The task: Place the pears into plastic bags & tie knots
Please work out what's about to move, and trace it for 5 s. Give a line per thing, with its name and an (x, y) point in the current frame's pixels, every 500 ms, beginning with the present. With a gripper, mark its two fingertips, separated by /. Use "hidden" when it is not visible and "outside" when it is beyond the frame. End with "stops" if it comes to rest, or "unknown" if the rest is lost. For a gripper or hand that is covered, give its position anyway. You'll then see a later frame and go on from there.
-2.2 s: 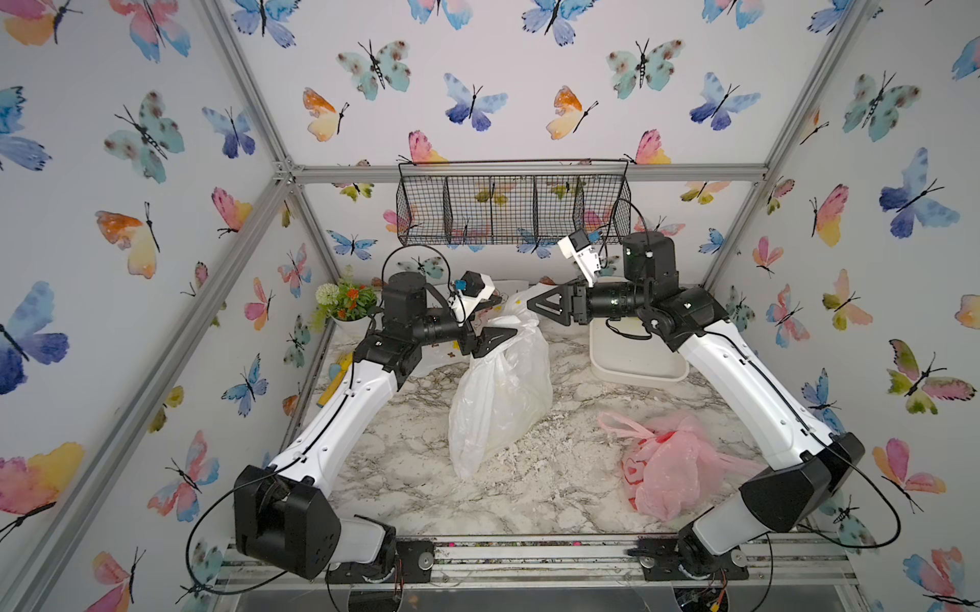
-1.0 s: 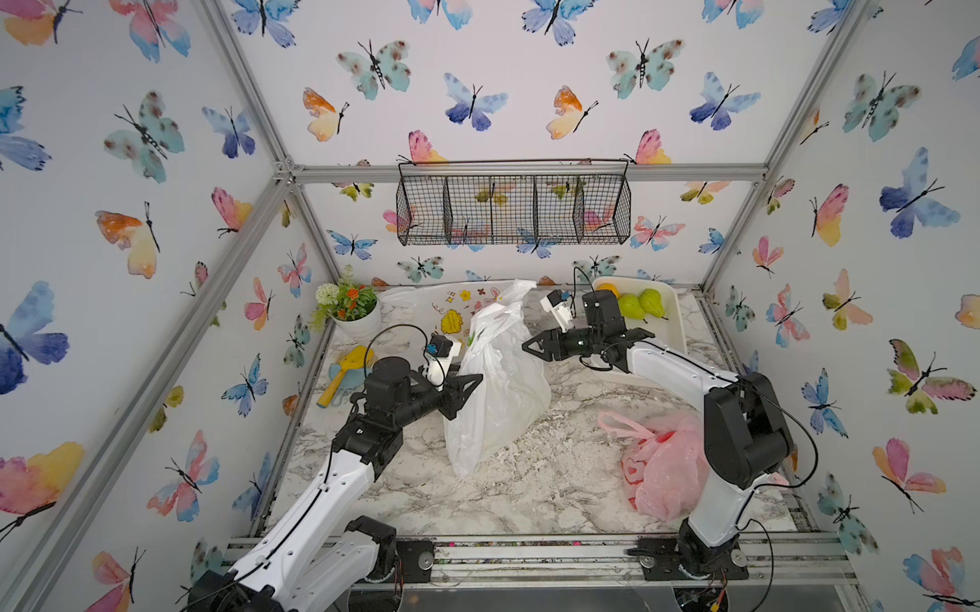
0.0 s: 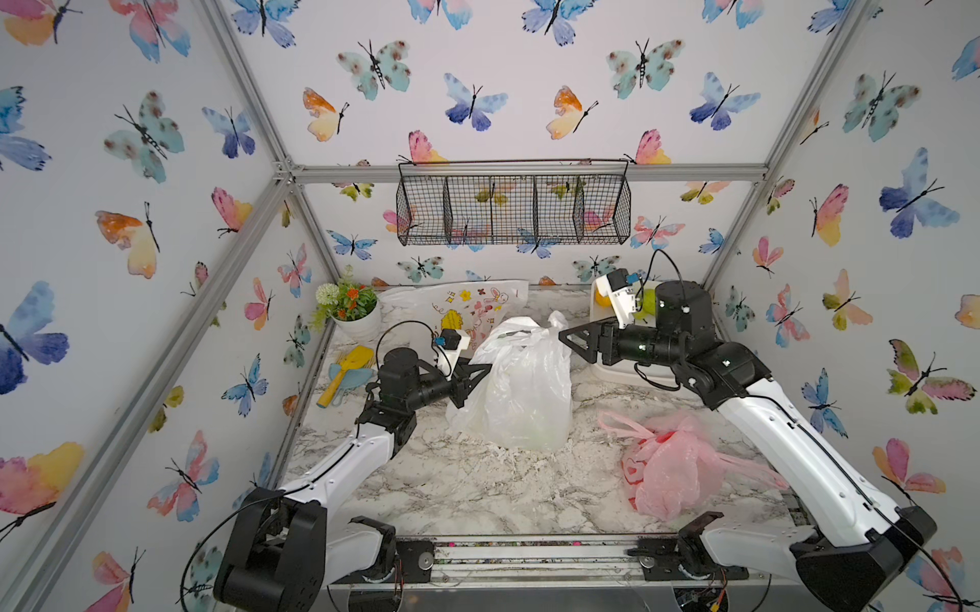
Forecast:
white plastic bag with lemon print: (516, 382) (519, 381) (524, 378) (524, 378) (525, 376) (514, 373) (512, 374) (511, 375) (497, 377) stops
robot's left gripper: (489, 363)/(492, 367) (489, 358)/(492, 362) (482, 339)/(500, 361) (514, 307)/(527, 335) (511, 317)/(511, 318) (501, 315)/(502, 316) (499, 320)/(502, 323) (497, 319)/(499, 321) (501, 333)/(505, 337) (498, 328)/(511, 350) (501, 321)/(508, 333)
robot's right gripper: (558, 339)/(572, 334) (529, 336)/(545, 333) (531, 318)/(531, 318) (522, 322)/(523, 322) (568, 294)/(587, 289) (585, 347)/(615, 339) (558, 323)/(575, 312) (557, 316)/(558, 315) (515, 332)/(515, 332) (509, 334)/(509, 334) (502, 340)/(502, 340)

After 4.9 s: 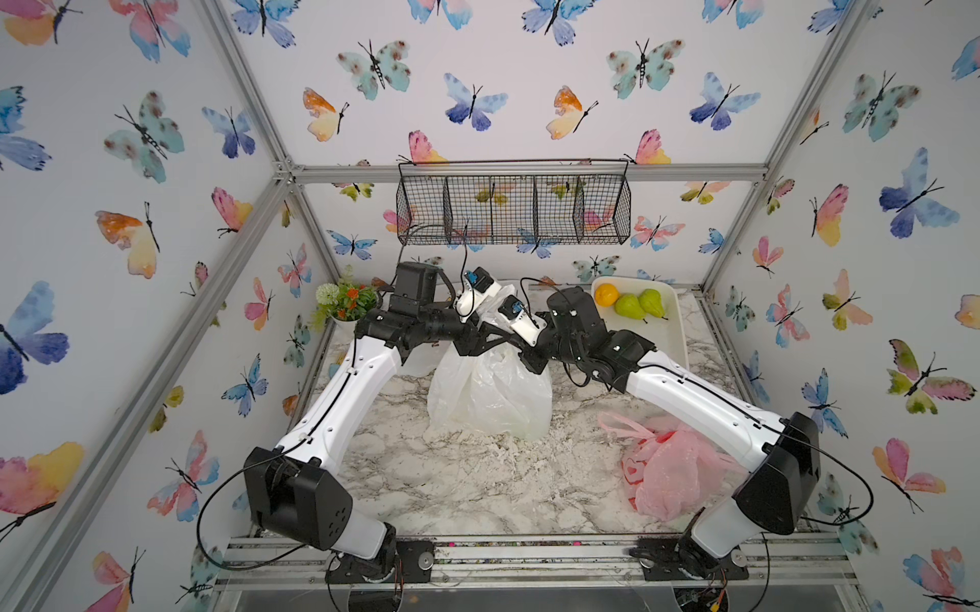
robot's left gripper: (499, 319)/(509, 336) (502, 335)/(503, 338) (502, 333)/(504, 338) (501, 336)/(504, 343) (501, 335)/(503, 338) (504, 338)/(505, 339) (497, 344)/(500, 349) (476, 344)/(486, 359) (476, 345)/(489, 368) (487, 339)/(497, 356) (494, 343)/(496, 346)
robot's right gripper: (503, 339)/(504, 338) (505, 339)/(520, 321) (493, 307)/(507, 297) (504, 307)/(504, 307) (518, 310)/(518, 310) (516, 361)/(516, 361) (495, 370)/(495, 370) (497, 368)/(498, 368) (494, 370)/(494, 370) (491, 371)/(491, 371) (485, 374)/(488, 371)

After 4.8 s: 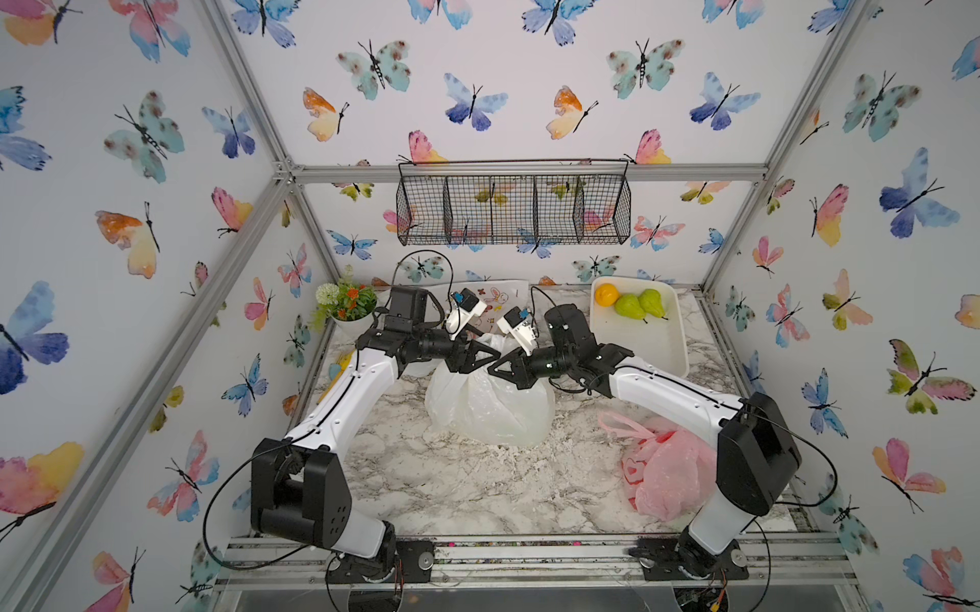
white plastic bag with lemon print: (490, 396) (492, 396) (493, 396) (493, 396) (493, 398) (498, 399) (499, 401) (502, 405) (506, 406) stops
robot's left gripper: (490, 339)/(500, 354) (495, 348)/(495, 349) (496, 349)/(497, 350) (497, 348)/(497, 349) (494, 342)/(496, 346) (474, 360)/(487, 376) (469, 353)/(485, 367) (491, 382)/(492, 382) (515, 391)/(516, 391) (501, 390)/(510, 401) (499, 365)/(509, 373)
robot's right gripper: (487, 371)/(487, 371) (499, 365)/(507, 355) (493, 361)/(504, 342) (485, 364)/(496, 345) (485, 357)/(489, 353) (497, 358)/(499, 355) (499, 357)/(501, 353) (509, 358)/(513, 353) (506, 338)/(507, 336) stops

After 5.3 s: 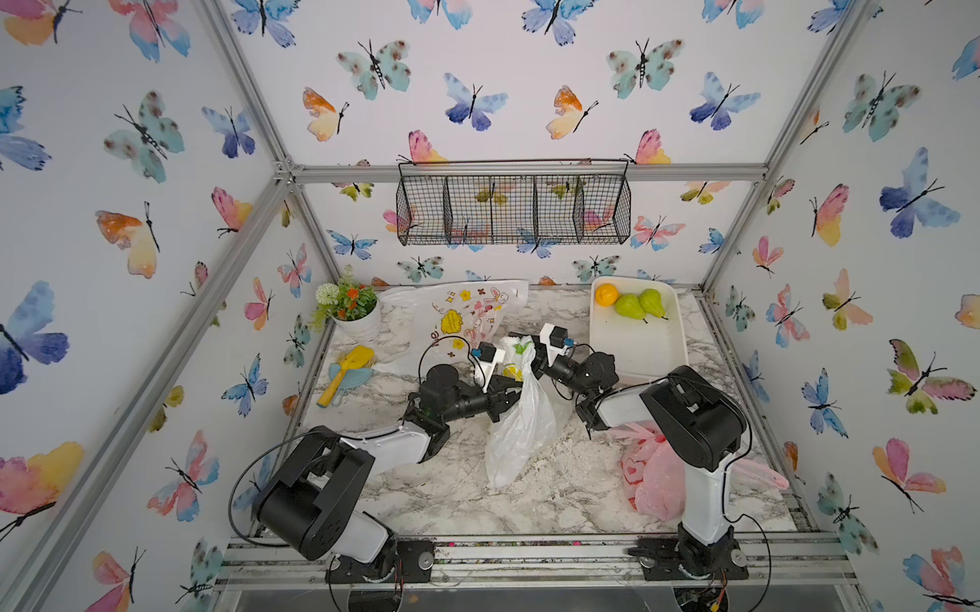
robot's left gripper: (531, 387)/(532, 388) (533, 390)/(538, 395) (484, 353)/(494, 361) (510, 357)/(517, 364) (491, 360)/(501, 369) (482, 356)/(489, 361) (490, 355)/(495, 361) (502, 360)/(503, 361) (493, 353)/(493, 354) (502, 358)/(502, 359) (499, 391)/(500, 391)
robot's right gripper: (507, 339)/(510, 335) (505, 335)/(506, 334) (504, 346)/(504, 345) (502, 352)/(502, 351) (500, 357)/(501, 351) (500, 356)/(500, 351) (499, 359)/(499, 353) (498, 358)/(498, 352) (522, 349)/(529, 336) (515, 393)/(520, 384) (469, 375)/(480, 368)

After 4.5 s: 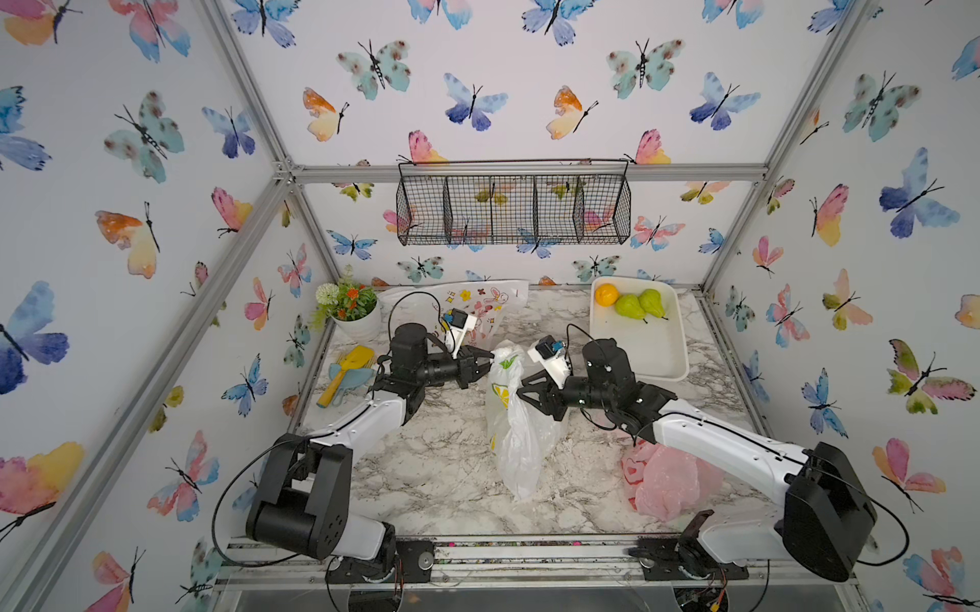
robot's left gripper: (502, 358)/(502, 359) (499, 391)/(500, 391) (502, 382)/(502, 382) (509, 382)/(510, 382) (517, 382)/(517, 382) (520, 382)/(521, 382) (523, 381)/(523, 381) (524, 381)/(525, 381) (518, 378)/(519, 378) (497, 370)/(498, 370) (467, 383)/(468, 384)
robot's right gripper: (515, 393)/(520, 384) (469, 375)/(480, 368) (539, 350)/(545, 347) (500, 398)/(507, 392) (510, 392)/(524, 383) (537, 379)/(545, 373) (529, 384)/(538, 379) (519, 381)/(527, 376) (530, 376)/(530, 376) (562, 381)/(562, 380) (564, 389)/(565, 389)

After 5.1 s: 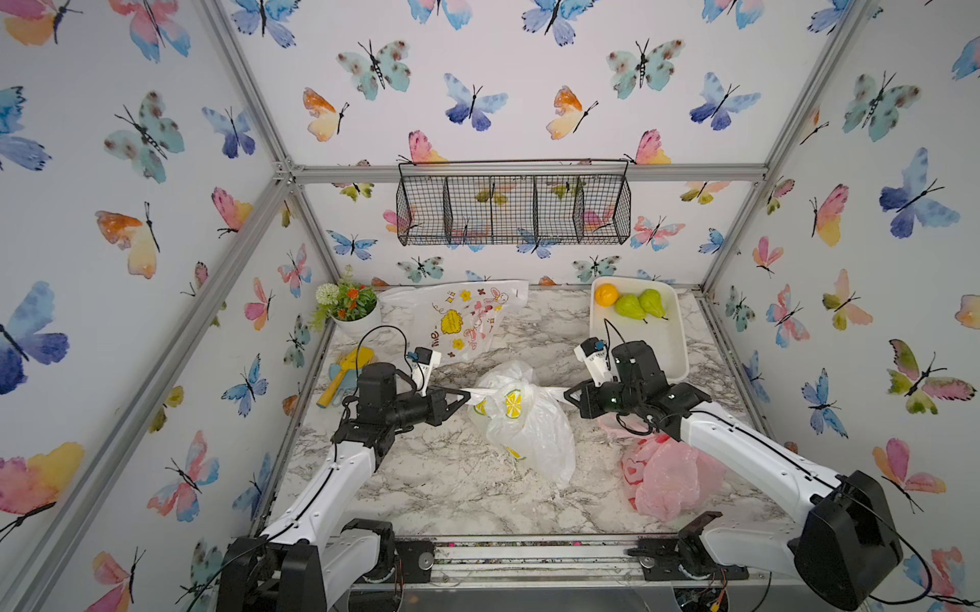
white plastic bag with lemon print: (525, 421) (541, 418) (541, 418) (547, 421) (553, 423) stops
plastic bag with colorful cartoon print: (464, 320) (464, 320) (464, 320) (464, 320) (464, 320) (464, 320) (464, 320) (464, 320) (473, 314) (492, 321) (501, 320)
robot's left gripper: (466, 393)/(467, 393) (466, 394)/(477, 397) (493, 395)/(505, 399) (486, 396)/(487, 396) (520, 410)/(531, 417) (449, 330)/(479, 334) (389, 375)/(422, 359) (389, 374)/(410, 349) (435, 316)/(436, 315) (490, 265)/(491, 267) (524, 268)/(525, 270)
robot's right gripper: (568, 393)/(568, 393) (583, 392)/(583, 392) (581, 392)/(581, 392) (587, 393)/(587, 393) (616, 389)/(625, 392) (574, 332)/(592, 335) (533, 336)/(551, 336) (532, 334)/(550, 334) (601, 290)/(623, 299) (620, 286)/(648, 295) (611, 291)/(635, 300)

